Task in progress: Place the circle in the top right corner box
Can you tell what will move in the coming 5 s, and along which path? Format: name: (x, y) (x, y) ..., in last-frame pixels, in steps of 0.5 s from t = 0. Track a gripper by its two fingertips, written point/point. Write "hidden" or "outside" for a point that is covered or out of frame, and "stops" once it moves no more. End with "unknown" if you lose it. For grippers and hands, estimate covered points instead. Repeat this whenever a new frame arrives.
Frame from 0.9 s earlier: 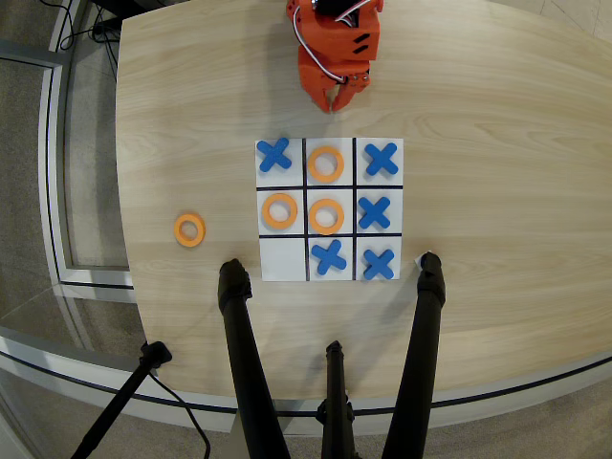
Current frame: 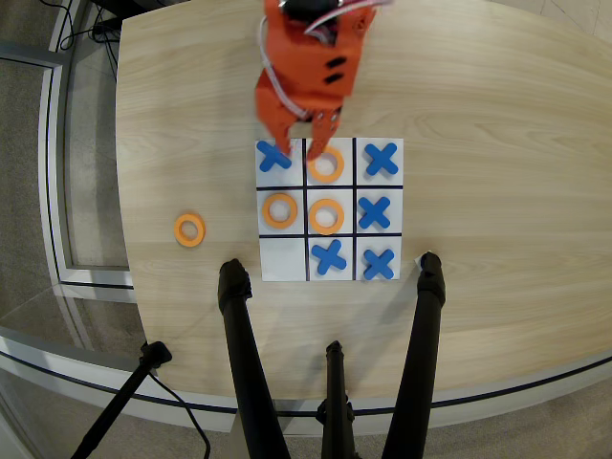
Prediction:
orange ring: (189, 229) hidden hidden hidden hidden hidden hidden hidden (291, 262) hidden hidden
gripper: (290, 160)/(303, 163) (197, 229)/(213, 238) (186, 243)/(202, 251) (194, 238)/(212, 247) (194, 234)/(211, 244) (205, 196)/(219, 206) (210, 187)/(213, 189) (240, 243)/(244, 246) (315, 276)/(319, 277) (296, 275)/(300, 276) (298, 269)/(301, 271)

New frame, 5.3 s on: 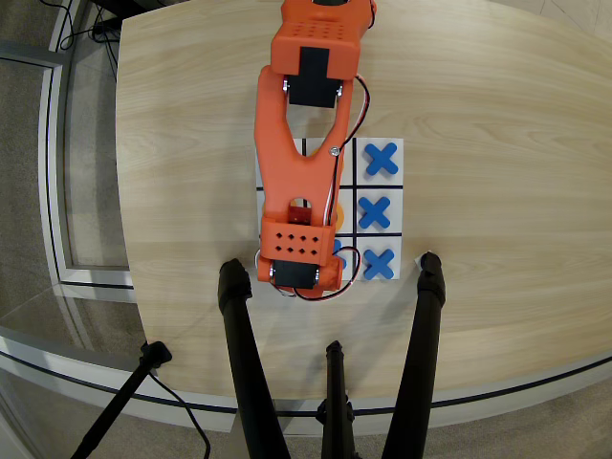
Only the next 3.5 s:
gripper: (298, 270)/(301, 271) (294, 265)/(298, 266) (295, 262)/(299, 263) (294, 263)/(305, 267) (282, 289)/(296, 294) (311, 181)/(324, 182) (324, 114)/(325, 114) (238, 44)/(239, 48)

